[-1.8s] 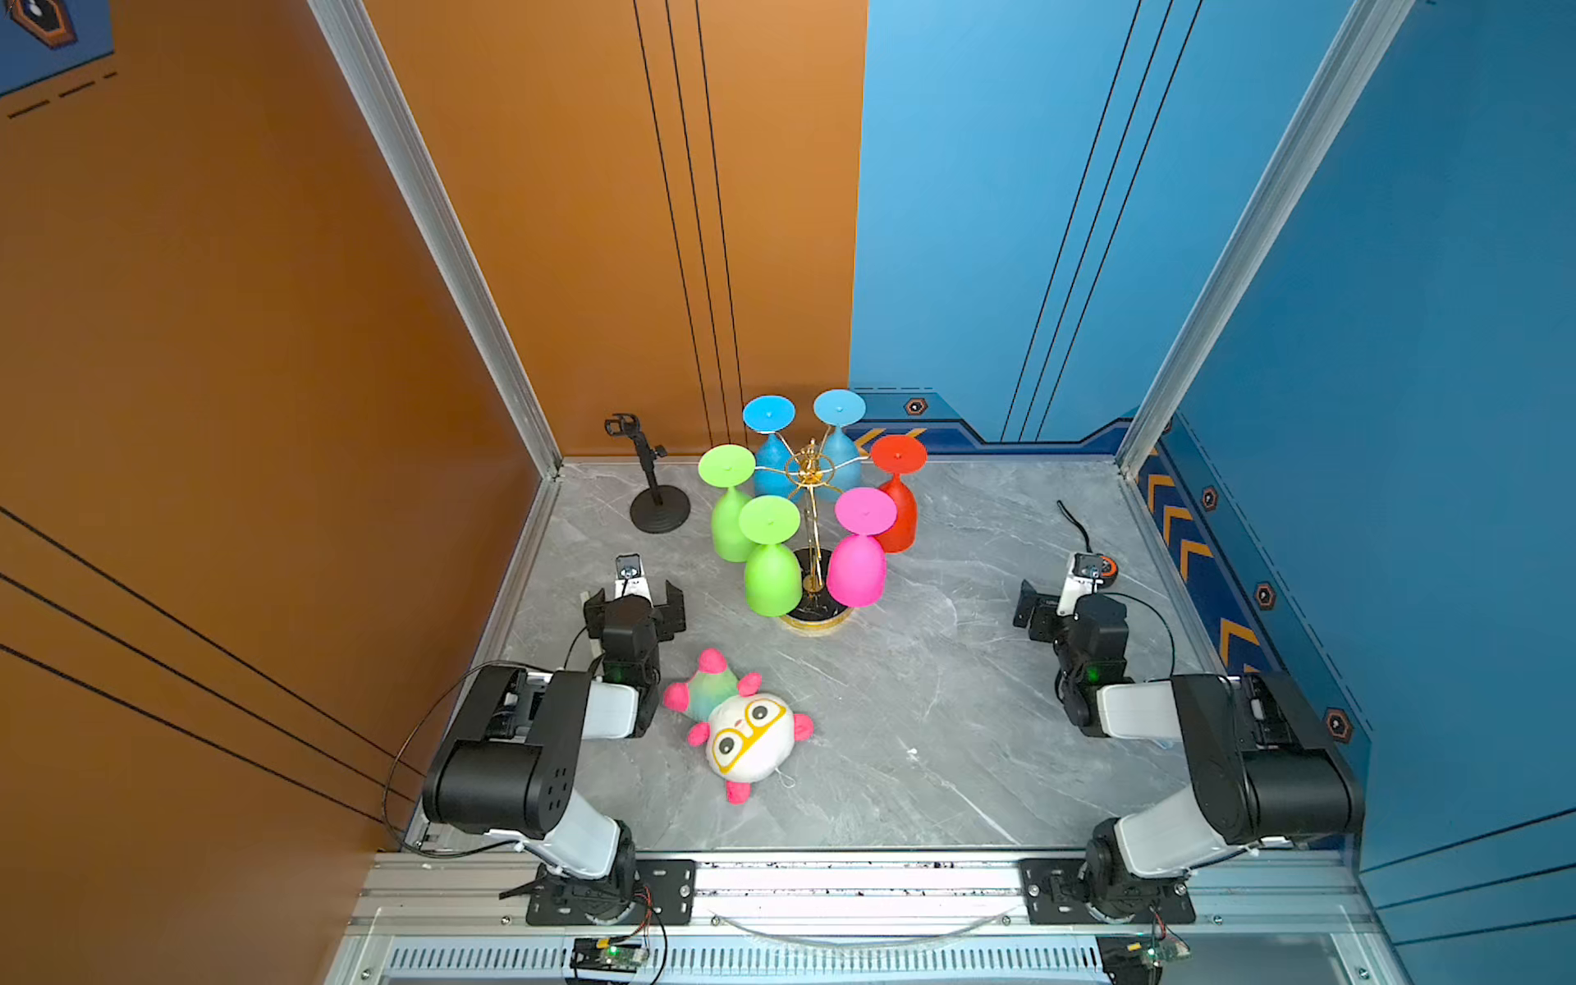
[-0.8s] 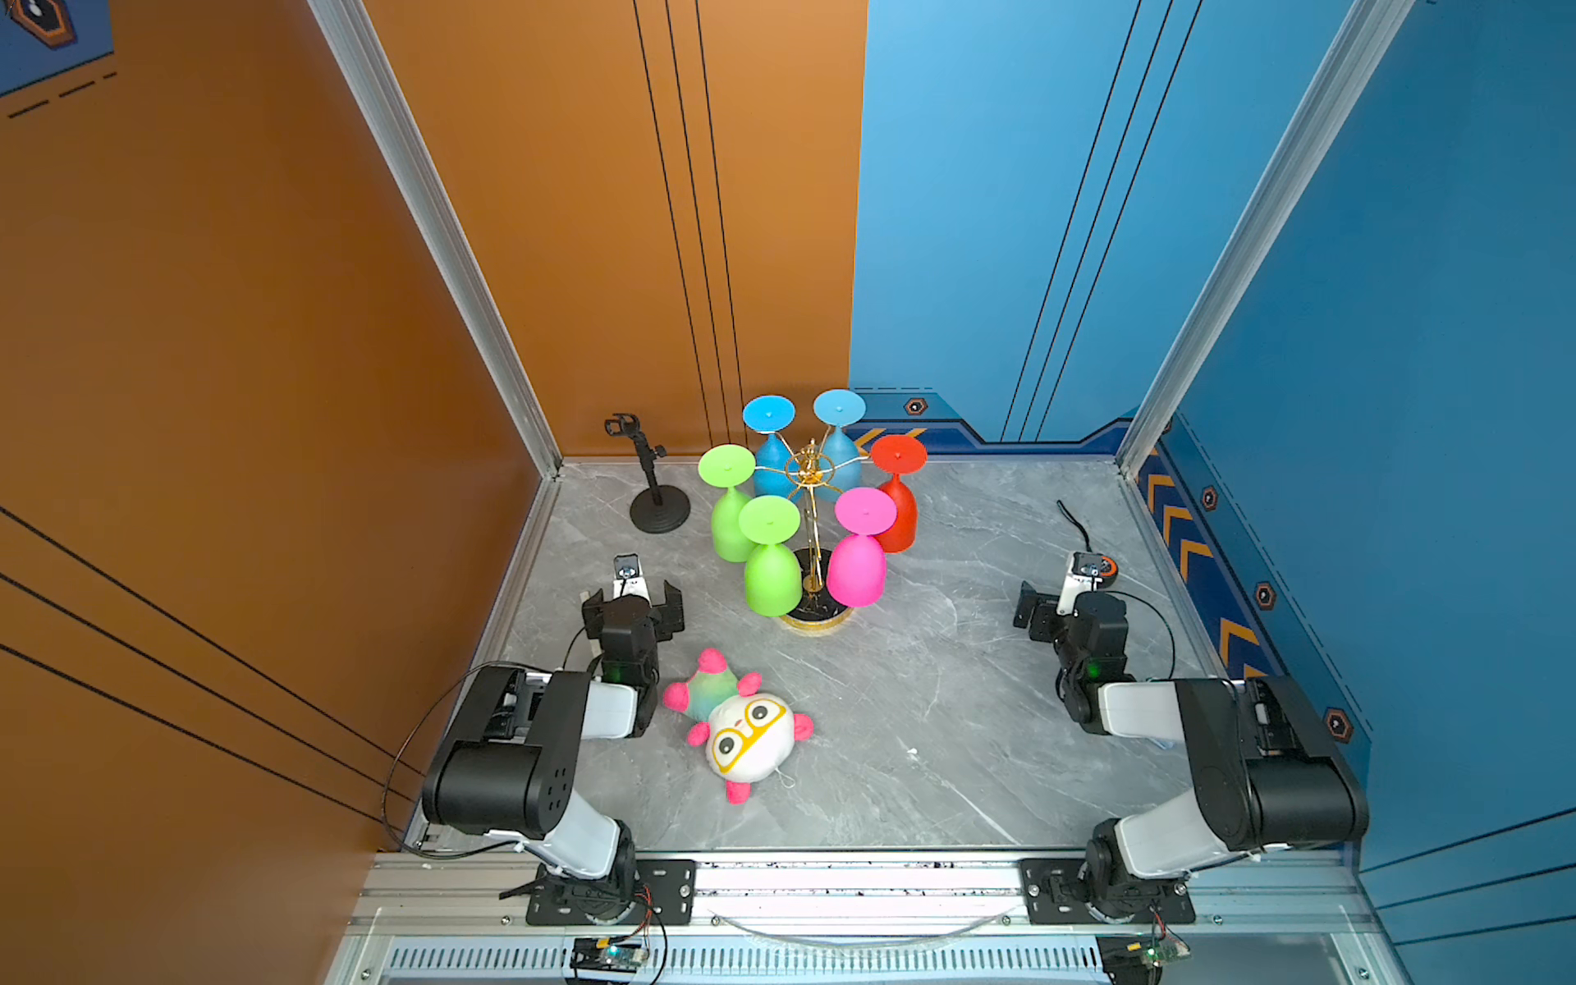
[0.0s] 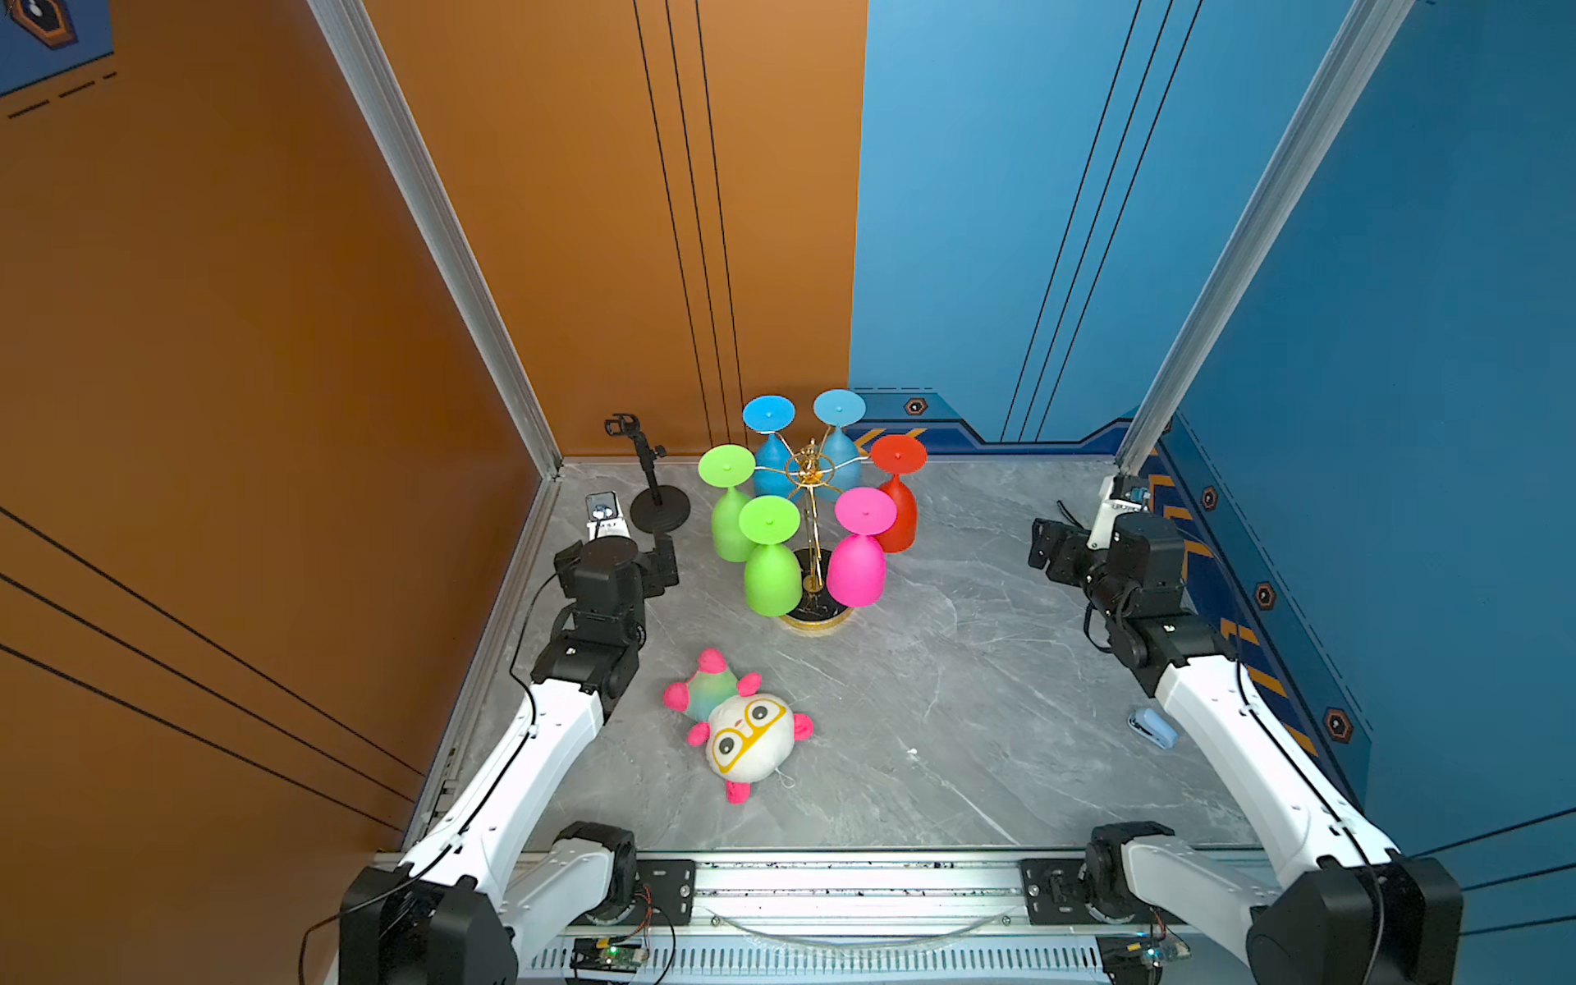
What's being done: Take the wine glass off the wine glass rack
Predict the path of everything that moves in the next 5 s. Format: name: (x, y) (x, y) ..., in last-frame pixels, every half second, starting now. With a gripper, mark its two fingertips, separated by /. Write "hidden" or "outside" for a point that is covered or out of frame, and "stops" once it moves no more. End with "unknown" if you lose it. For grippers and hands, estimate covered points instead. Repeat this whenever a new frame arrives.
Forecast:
robot's left gripper: (584, 544)/(654, 533) (602, 568)/(675, 567) (620, 582)/(690, 584) stops
robot's right gripper: (1036, 523)/(1095, 537) (968, 528)/(1005, 536) (915, 519)/(937, 530) (885, 508)/(903, 520) (880, 500)/(890, 508) (880, 497)/(883, 499) (878, 490)/(879, 490) (875, 482)/(876, 483) (869, 477)/(869, 478) (862, 480)/(863, 481) (851, 486)/(852, 487)

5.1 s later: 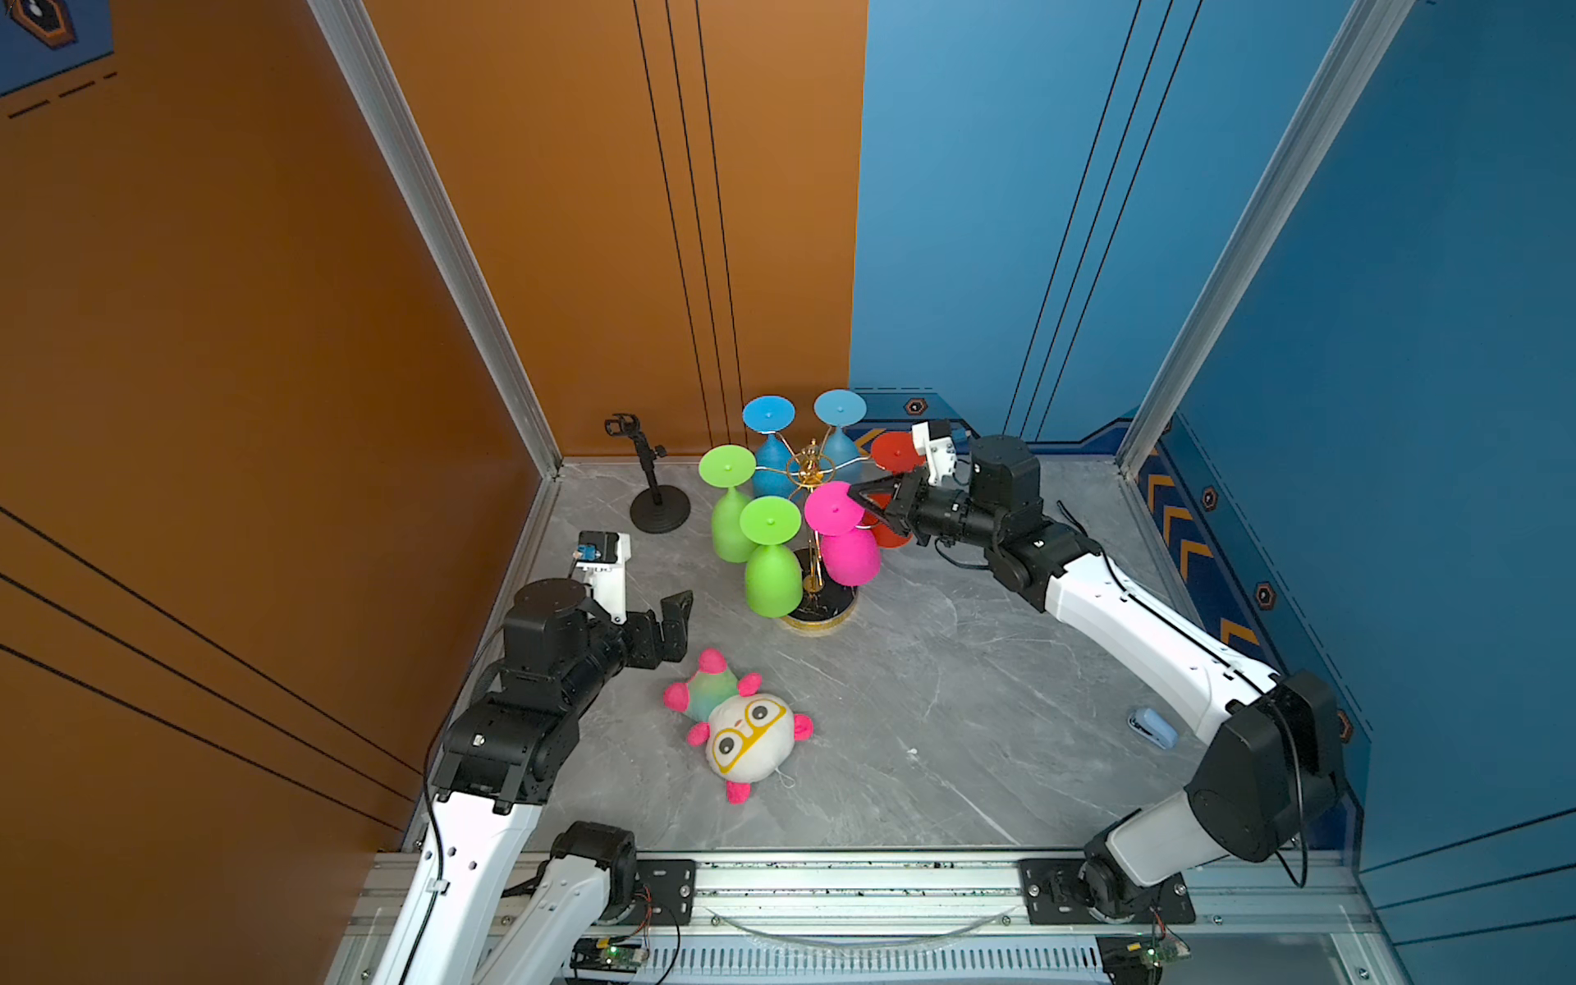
pink wine glass: (845, 534) (865, 557) (874, 608) (852, 641) (843, 643) (840, 640) (847, 645) (869, 676) (872, 696) (867, 687) (869, 677)
robot's left gripper: (620, 590)/(690, 596) (643, 594)/(708, 599) (712, 620)/(750, 626) (797, 646)/(816, 658) (830, 666)/(840, 675) (838, 668)/(839, 669) (845, 672)/(846, 673) (866, 729)/(867, 732) (859, 783)/(859, 787) (842, 757)/(842, 760) (829, 742)/(829, 745)
robot's right gripper: (851, 492)/(851, 493) (868, 521)/(869, 521) (877, 593)/(878, 593) (856, 633)/(857, 632) (851, 630)/(852, 629) (856, 633)/(857, 631) (901, 619)/(915, 598) (949, 587)/(978, 596) (921, 587)/(950, 595) (903, 610)/(924, 614) (898, 631)/(912, 633)

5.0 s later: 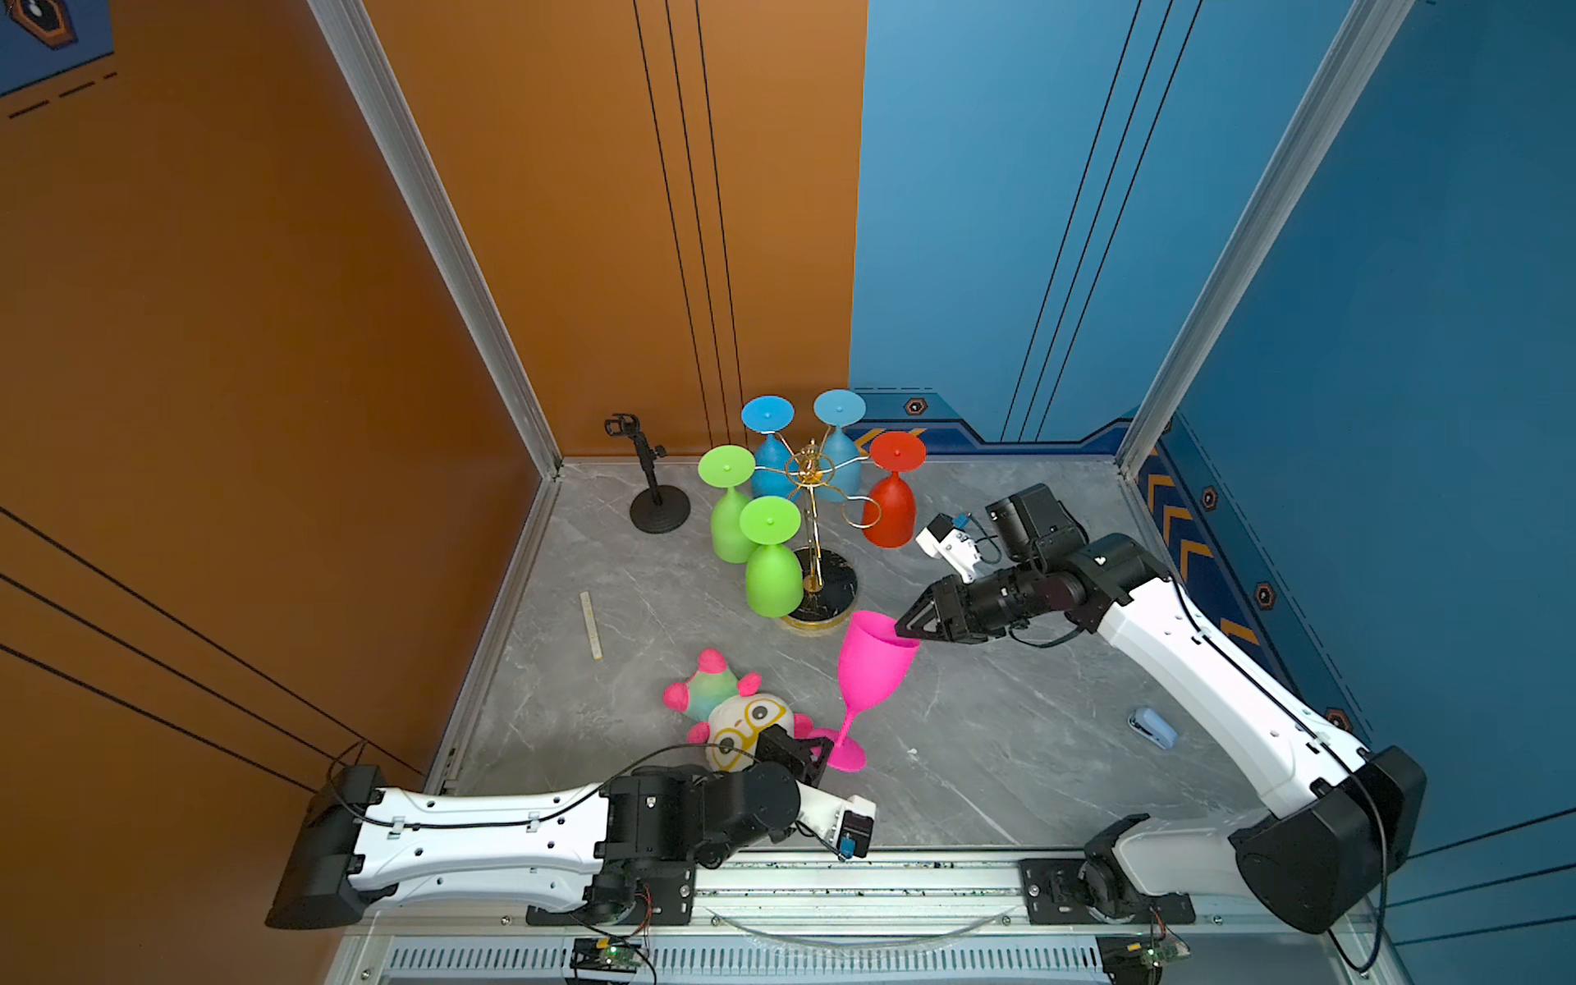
pink wine glass: (869, 677) (874, 673) (879, 663) (932, 607) (968, 557) (959, 515) (937, 508) (920, 507) stops
robot's left gripper: (829, 742)/(829, 745) (828, 733)/(827, 734) (833, 720)/(821, 743) (835, 699)/(836, 744) (784, 626)/(831, 685) (682, 616)/(749, 651) (656, 627)/(727, 653) stops
robot's right gripper: (898, 631)/(912, 633) (904, 634)/(905, 634) (912, 630)/(912, 630) (971, 579)/(973, 579) (1006, 531)/(1008, 531) (991, 487)/(993, 487) (967, 481)/(969, 480) (947, 482)/(948, 482) (932, 476)/(961, 475) (958, 425)/(998, 434) (931, 433)/(957, 448)

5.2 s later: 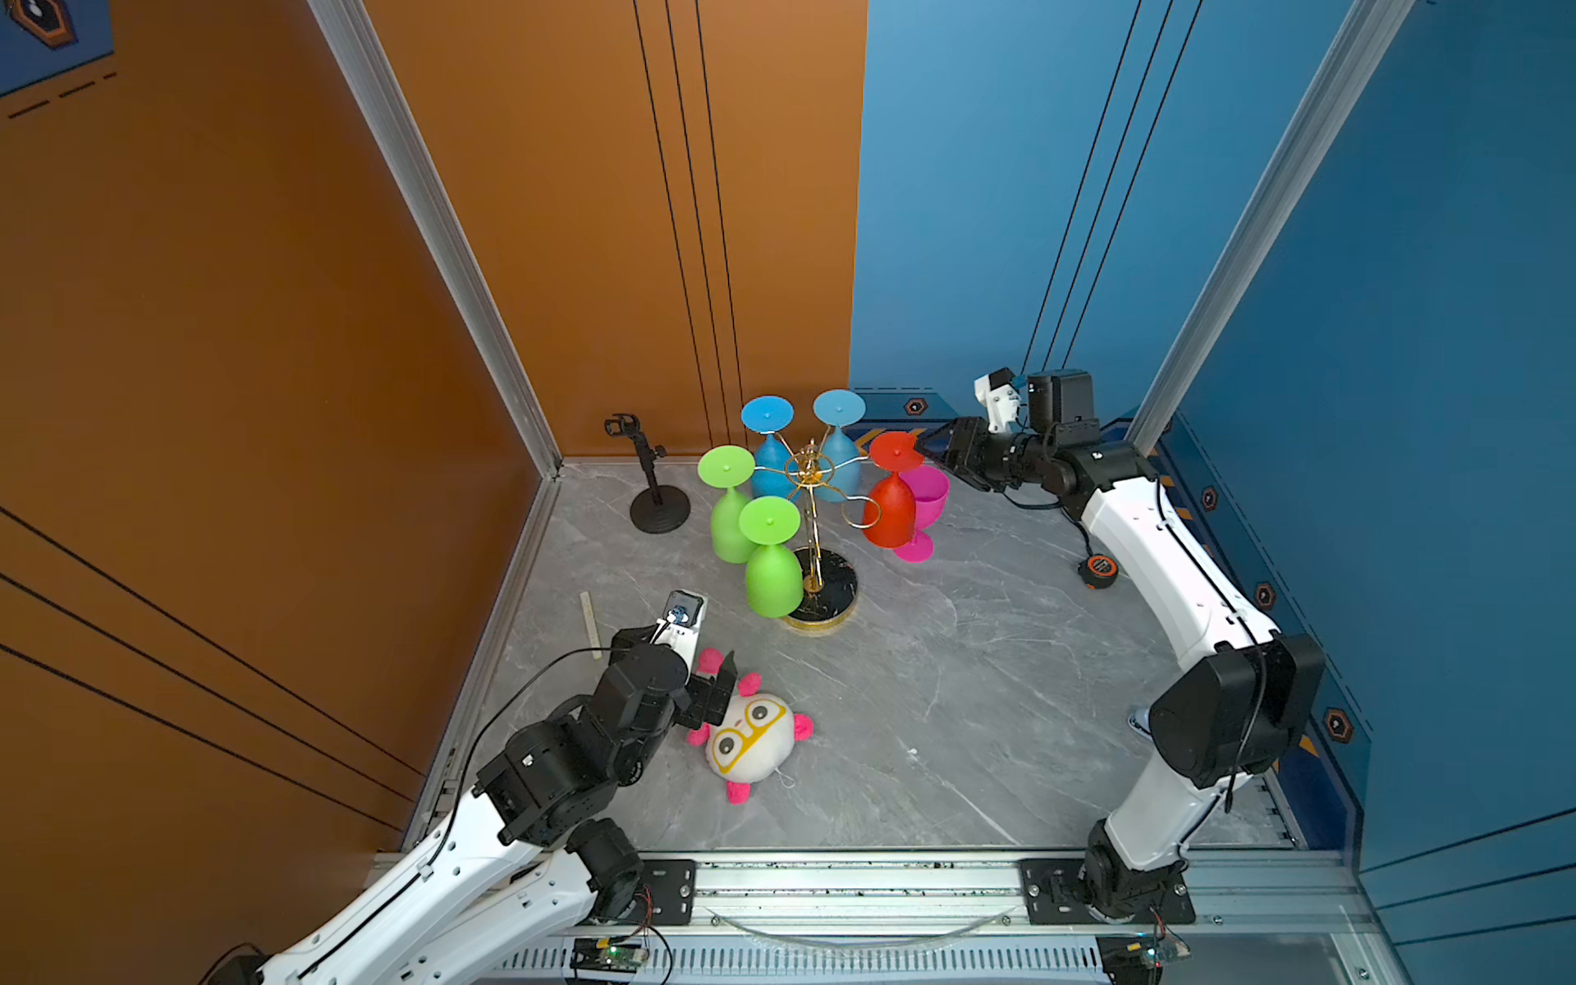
red wine glass: (891, 490) (891, 490) (891, 484) (888, 474) (876, 471) (872, 478) (891, 495) (915, 550) (888, 628) (859, 644) (851, 646)
robot's left gripper: (660, 630)/(730, 656) (662, 631)/(732, 657) (662, 631)/(731, 656) (663, 631)/(733, 657) (662, 631)/(732, 657) (663, 632)/(734, 657) (691, 633)/(757, 660) (743, 630)/(795, 655) (814, 630)/(844, 645) (832, 646)/(845, 656) (840, 656)/(841, 657)
robot's right gripper: (917, 444)/(936, 458) (913, 447)/(922, 457) (909, 446)/(911, 448) (900, 444)/(901, 445) (894, 438)/(895, 439) (881, 446)/(882, 447) (906, 462)/(906, 463) (951, 520)/(952, 521) (891, 632)/(892, 631) (864, 641)/(865, 640) (865, 640)/(865, 640)

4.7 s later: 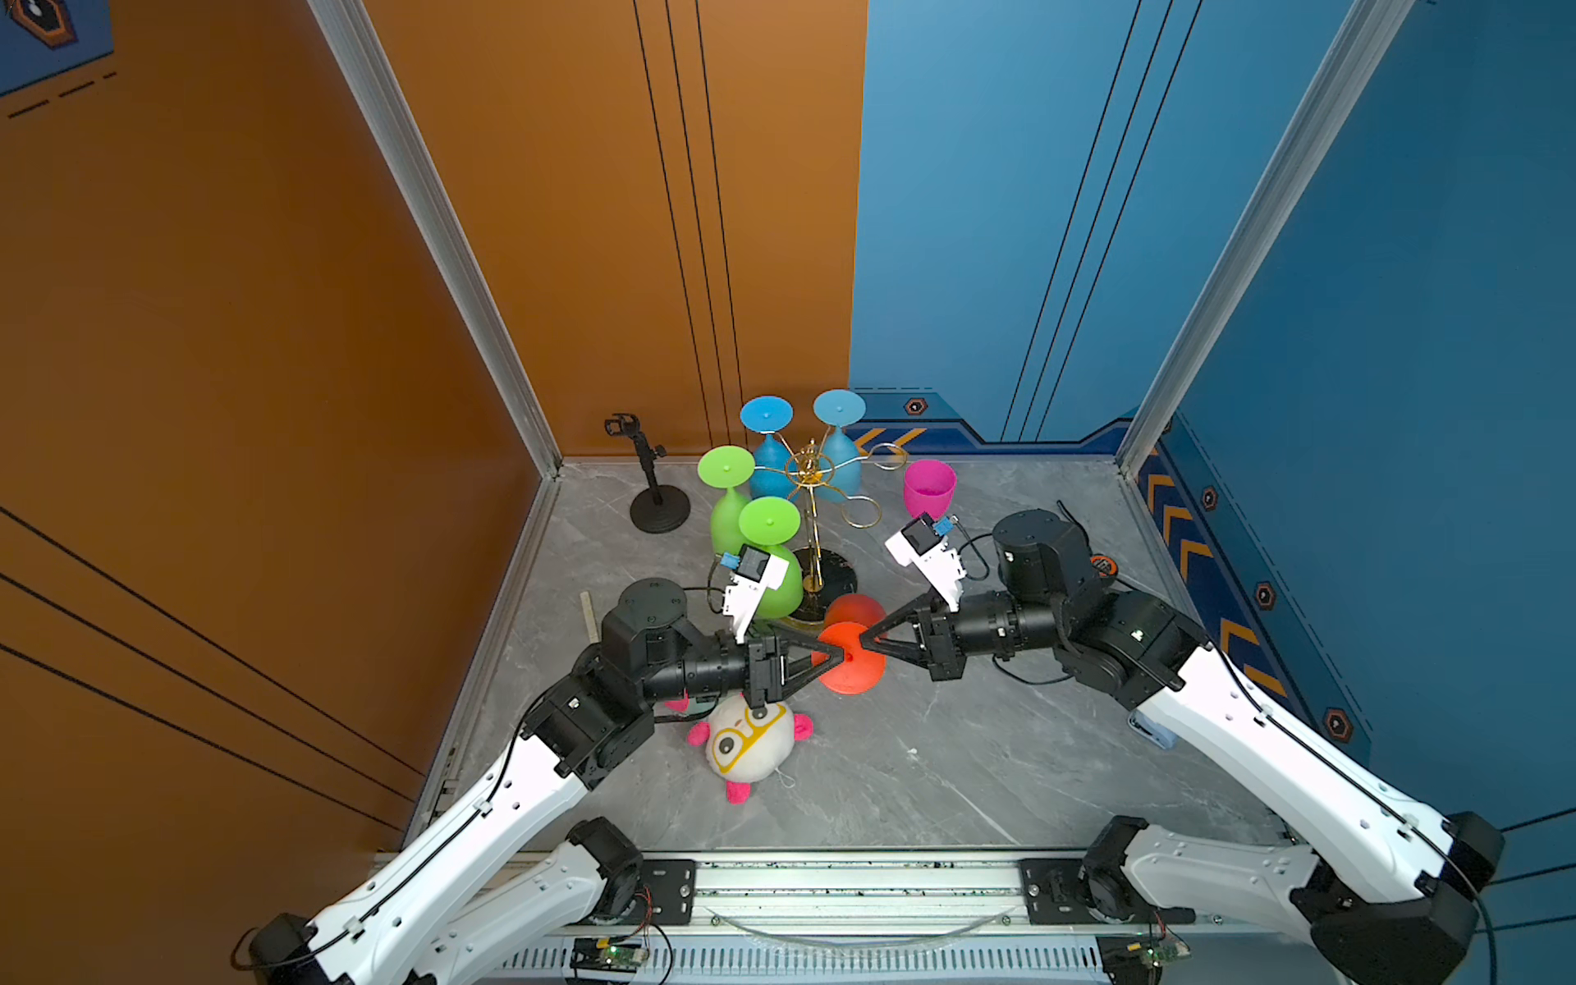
red wine glass: (852, 643) (850, 649) (853, 656) (862, 667) (847, 670) (839, 652) (839, 642) (843, 638) (857, 625) (923, 593) (981, 565)
robot's left gripper: (835, 650)/(843, 657) (843, 655)/(844, 656) (849, 668)/(851, 669) (864, 730)/(864, 734) (831, 746)/(831, 749) (813, 719)/(812, 721) (807, 703)/(807, 705) (805, 701)/(803, 702) (812, 694)/(802, 713) (804, 646)/(821, 710) (698, 600)/(767, 642)
robot's right gripper: (863, 639)/(864, 638) (868, 638)/(870, 635) (927, 590)/(947, 583) (920, 593)/(951, 598) (907, 568)/(938, 573) (864, 593)/(889, 592) (869, 598)/(879, 597) (875, 603)/(876, 603) (892, 591)/(894, 591) (960, 567)/(961, 567) (1023, 543)/(1025, 543)

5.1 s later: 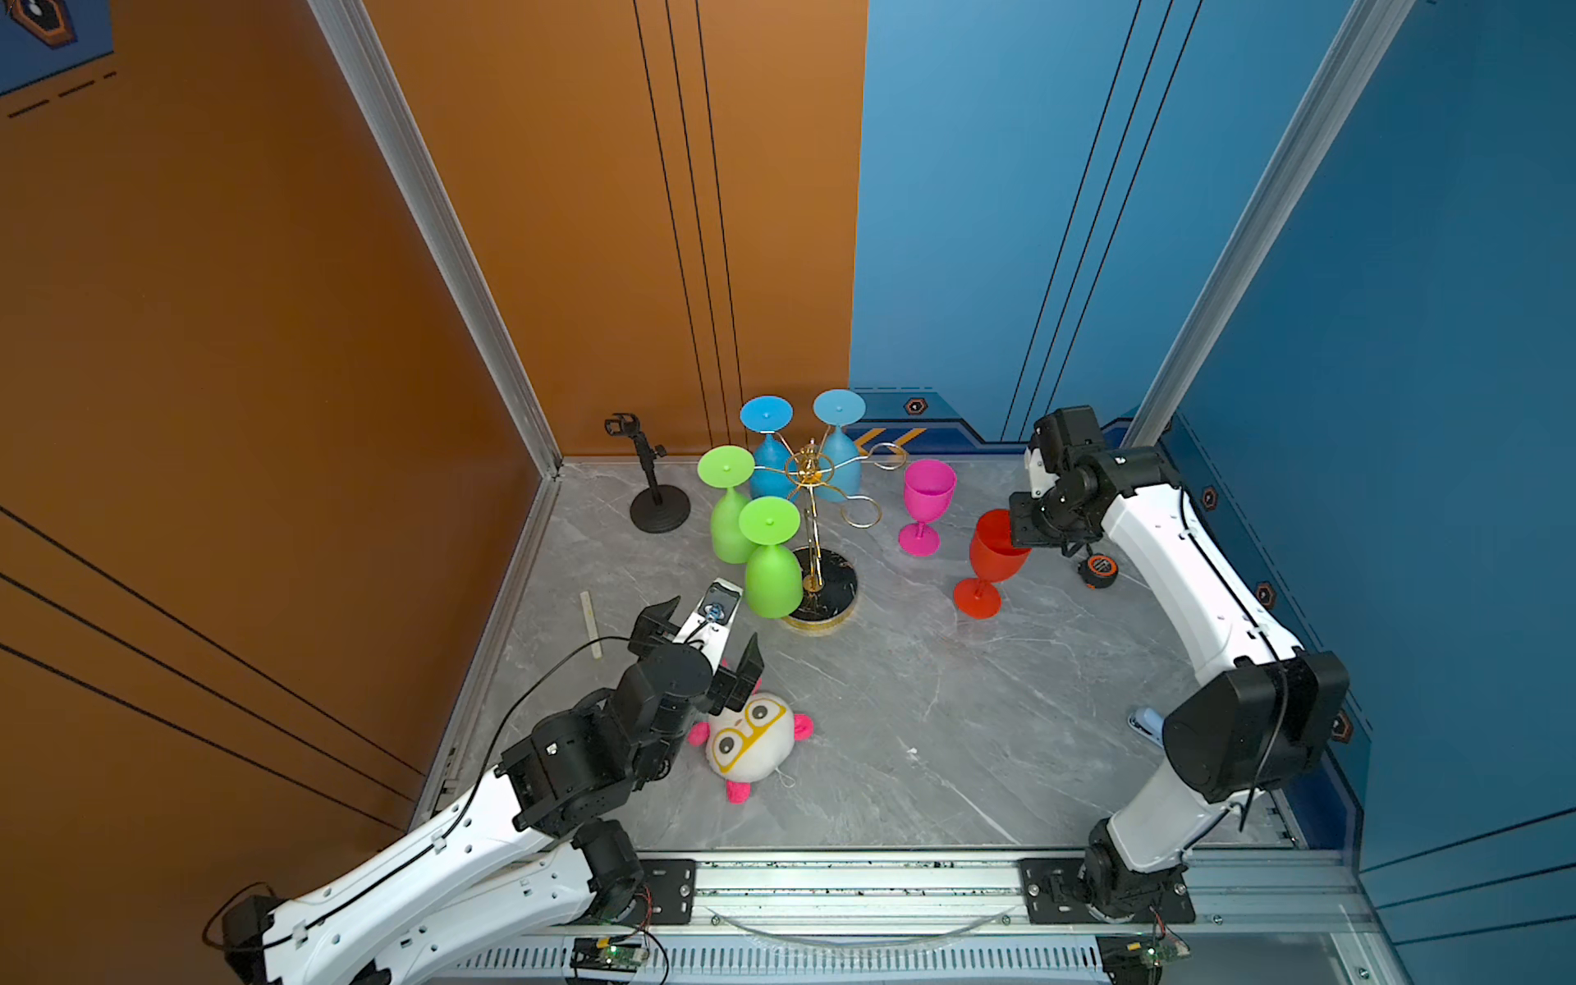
red wine glass: (992, 559) (988, 507) stops
robot's left gripper: (680, 602)/(752, 637) (640, 619)/(713, 629) (643, 623)/(714, 631) (647, 624)/(717, 633) (649, 618)/(718, 628) (662, 595)/(732, 603) (679, 573)/(742, 572) (696, 564)/(743, 552) (723, 544)/(751, 529) (739, 529)/(756, 517) (748, 526)/(756, 519)
robot's right gripper: (1027, 534)/(1029, 534) (1020, 485)/(1022, 485) (1012, 481)/(1014, 482) (1009, 479)/(1015, 480) (997, 477)/(1025, 479) (995, 449)/(1055, 452) (958, 524)/(1003, 526) (947, 554)/(985, 552) (944, 564)/(980, 563) stops

